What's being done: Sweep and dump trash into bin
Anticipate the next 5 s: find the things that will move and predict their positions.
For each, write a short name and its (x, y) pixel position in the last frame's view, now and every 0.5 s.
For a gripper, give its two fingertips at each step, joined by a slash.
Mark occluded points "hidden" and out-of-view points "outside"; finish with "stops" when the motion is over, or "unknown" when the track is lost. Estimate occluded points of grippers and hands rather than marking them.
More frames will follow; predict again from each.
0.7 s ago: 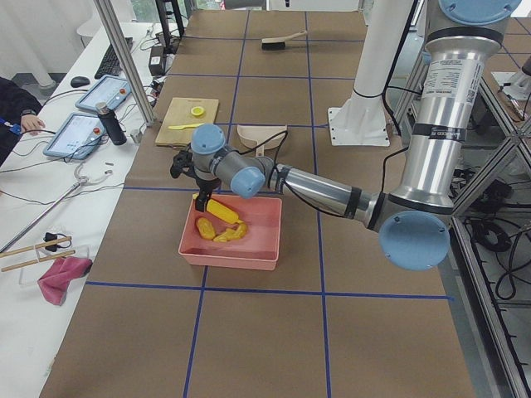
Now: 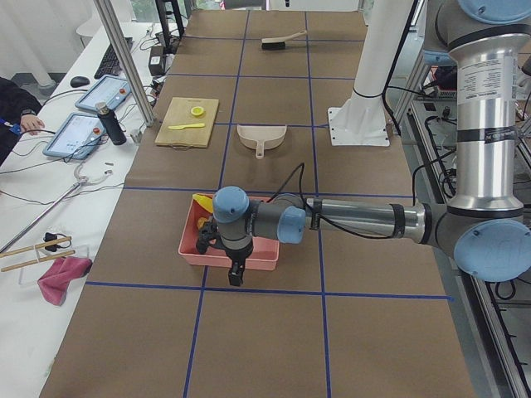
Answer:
robot's left gripper: (241, 284)/(248, 257) (260, 299)/(264, 269) (254, 294)/(259, 264) (252, 291)/(258, 261) (252, 291)/(257, 261) (256, 295)/(260, 265) stops

